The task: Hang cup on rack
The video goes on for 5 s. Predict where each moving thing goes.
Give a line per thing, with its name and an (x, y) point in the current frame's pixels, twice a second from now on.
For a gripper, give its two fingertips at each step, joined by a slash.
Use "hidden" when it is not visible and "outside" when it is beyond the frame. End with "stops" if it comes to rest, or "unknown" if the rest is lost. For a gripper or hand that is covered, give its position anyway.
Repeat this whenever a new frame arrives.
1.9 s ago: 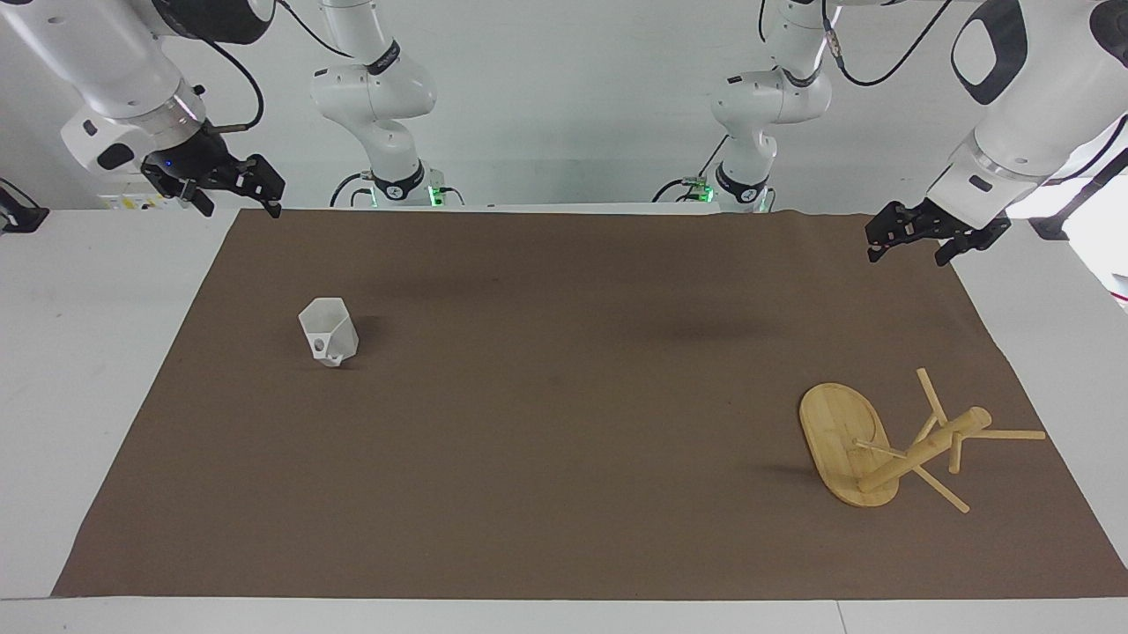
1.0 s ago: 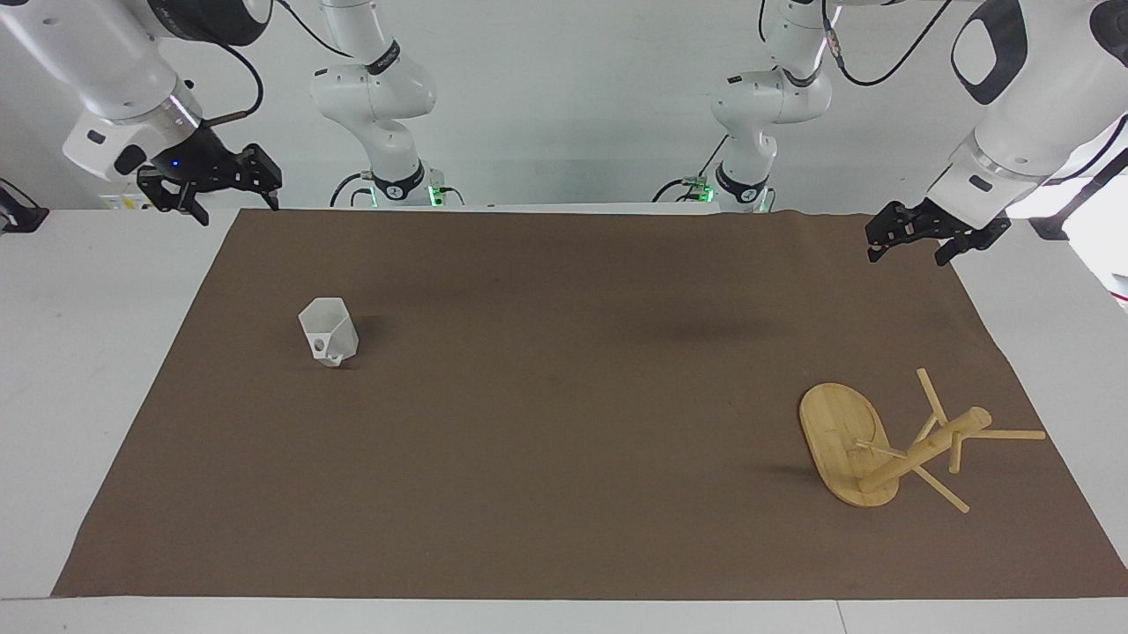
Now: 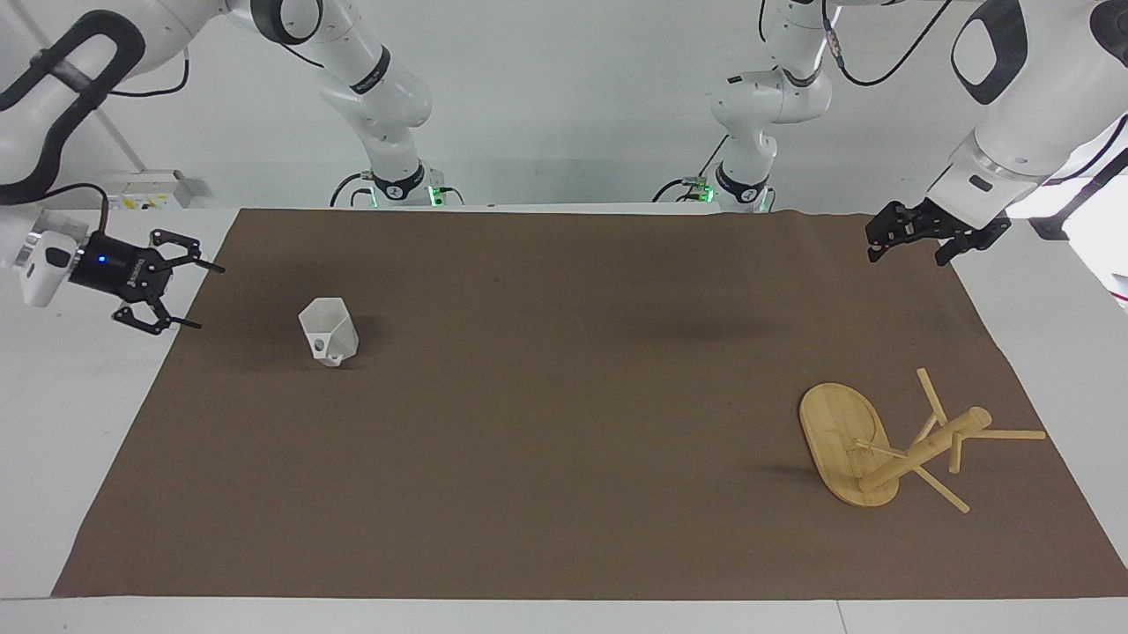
white hexagonal cup: (328, 331) (328, 331) (328, 331) (328, 331) (328, 331) (329, 331) (360, 338) (442, 345) (559, 343) (635, 323) (664, 307)
robot's left gripper: (877, 256)/(940, 258) (877, 256)/(940, 258) (877, 256)/(940, 258) (877, 256)/(940, 258) (877, 256)/(940, 258) (877, 256)/(940, 258) (877, 256)/(940, 258) (871, 247)/(934, 249) (844, 276)/(905, 275) (783, 298)/(843, 296) (715, 315)/(773, 313)
robot's right gripper: (202, 326)/(223, 275) (261, 357)/(266, 312) (301, 362)/(303, 322) (324, 355)/(326, 317) (332, 355)/(333, 317) (346, 353)/(346, 317) (370, 355)/(370, 324) (463, 365)/(463, 329) (572, 377)/(576, 337) (653, 349)/(657, 312) (676, 332)/(680, 296)

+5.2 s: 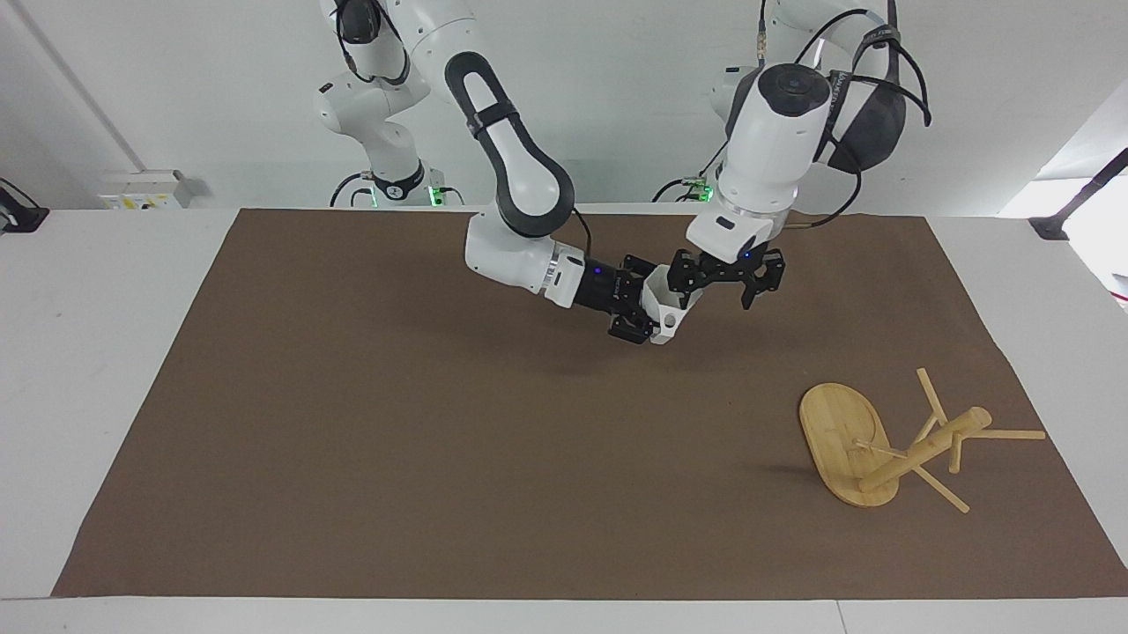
white hexagonal cup: (668, 305) (666, 306) (663, 307) (659, 314) (661, 328) (695, 361) (766, 411) (827, 428) (830, 435) (838, 437) (856, 453)
robot's left gripper: (685, 307)/(743, 306) (673, 301)/(726, 300) (689, 304)/(696, 303) (686, 303)/(692, 303) (684, 311)/(690, 310) (718, 345)/(723, 344) (791, 389)/(795, 388) (843, 402)/(846, 400) (845, 408)/(848, 407) (858, 410)/(863, 407) (870, 410)/(881, 404)
robot's right gripper: (676, 331)/(680, 296) (674, 333)/(678, 298) (672, 336)/(677, 300) (664, 342)/(672, 298) (609, 356)/(626, 311) (468, 383)/(481, 336) (325, 362)/(343, 312) (227, 318)/(265, 271) (218, 231)/(275, 203) (228, 218)/(292, 211) (222, 211)/(284, 209)

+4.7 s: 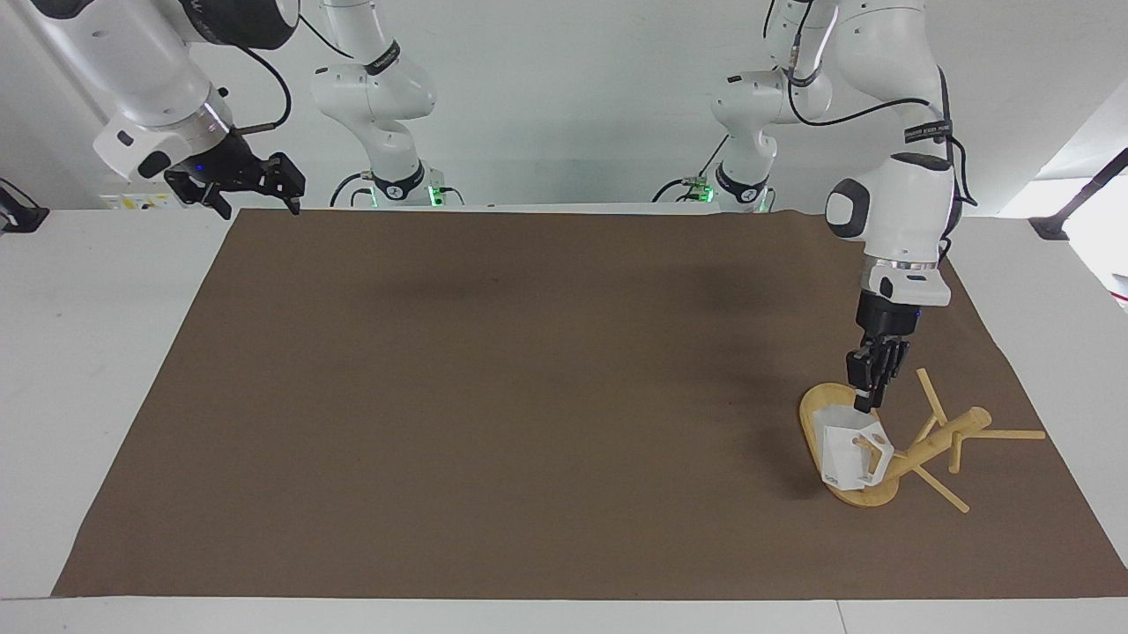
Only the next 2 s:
robot's left gripper: (866, 411)/(876, 406) (873, 394)/(887, 385) (876, 301)/(920, 284) (893, 252)/(952, 248) (859, 254)/(918, 254)

